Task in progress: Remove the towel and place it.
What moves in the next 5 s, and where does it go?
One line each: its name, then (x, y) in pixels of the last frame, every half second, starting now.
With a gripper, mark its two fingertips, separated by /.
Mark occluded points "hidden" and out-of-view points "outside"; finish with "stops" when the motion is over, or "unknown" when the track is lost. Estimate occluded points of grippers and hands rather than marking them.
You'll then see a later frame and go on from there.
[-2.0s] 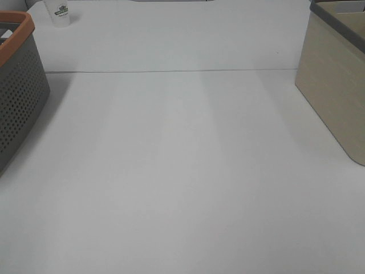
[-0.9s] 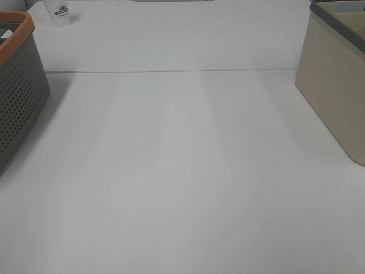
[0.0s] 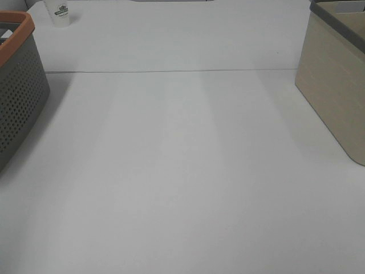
dark grey towel: hidden hidden hidden hidden hidden hidden hidden hidden hidden (3, 24) (6, 16)

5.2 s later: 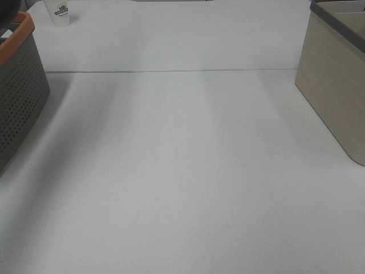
dark grey towel: (7, 11) (89, 33) (172, 48) (173, 73) (172, 84) (172, 84) (172, 84) (172, 84) (176, 70) (180, 53) (185, 41)
right gripper: outside outside outside outside (247, 96)/(272, 78) (189, 136)/(206, 120) (163, 139)/(173, 125) (167, 137)/(169, 130) (197, 110)/(198, 106) (230, 81)/(229, 77) outside

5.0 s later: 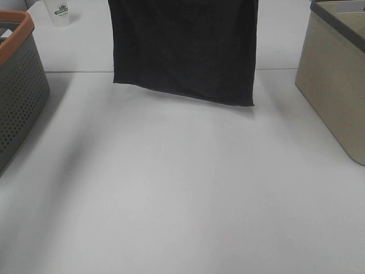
dark grey towel: (185, 41) (167, 35) (175, 36) (182, 63) (177, 100) (178, 116) (179, 121) (180, 124) stops
left gripper: outside outside outside (126, 26)/(116, 35) (123, 90)/(112, 106) (124, 118)/(114, 135) (126, 124)/(121, 140) (131, 112)/(129, 123) (127, 62)/(124, 67) (112, 1)/(109, 3) outside
right gripper: outside outside outside (252, 63)/(245, 53) (255, 135)/(241, 119) (261, 168)/(244, 149) (270, 178)/(252, 161) (279, 160)/(255, 148) (278, 104)/(256, 91) (270, 43)/(258, 23) outside

